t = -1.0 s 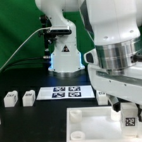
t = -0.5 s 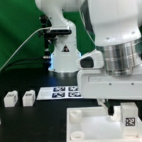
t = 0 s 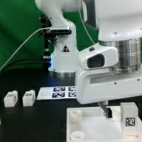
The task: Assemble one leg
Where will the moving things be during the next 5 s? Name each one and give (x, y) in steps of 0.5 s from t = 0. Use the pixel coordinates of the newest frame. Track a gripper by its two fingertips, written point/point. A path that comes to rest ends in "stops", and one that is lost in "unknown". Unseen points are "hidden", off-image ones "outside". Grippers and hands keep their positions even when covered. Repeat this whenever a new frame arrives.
gripper: (111, 117)/(141, 112) (120, 115)/(135, 114) (124, 113)/(132, 118) (127, 111)/(132, 120) (123, 110)/outside (115, 114)/outside (112, 119)/outside (121, 117)/(135, 118) (125, 114)/(129, 121) (126, 112)/(131, 124) (121, 113)/outside

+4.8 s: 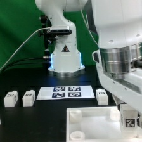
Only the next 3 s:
white table leg with tags: (129, 121) (129, 121) (129, 121) (128, 121) (129, 121) (128, 121) (126, 121)
white square tabletop: (102, 127) (102, 127) (102, 127) (102, 127) (103, 125) (101, 122) (100, 124)
gripper: (124, 112)/(140, 125) (117, 115)/outside (110, 119)/(141, 115) (117, 117)/(136, 117) (125, 115)/(133, 120) (127, 113)/(127, 120) (126, 113)/(125, 122)

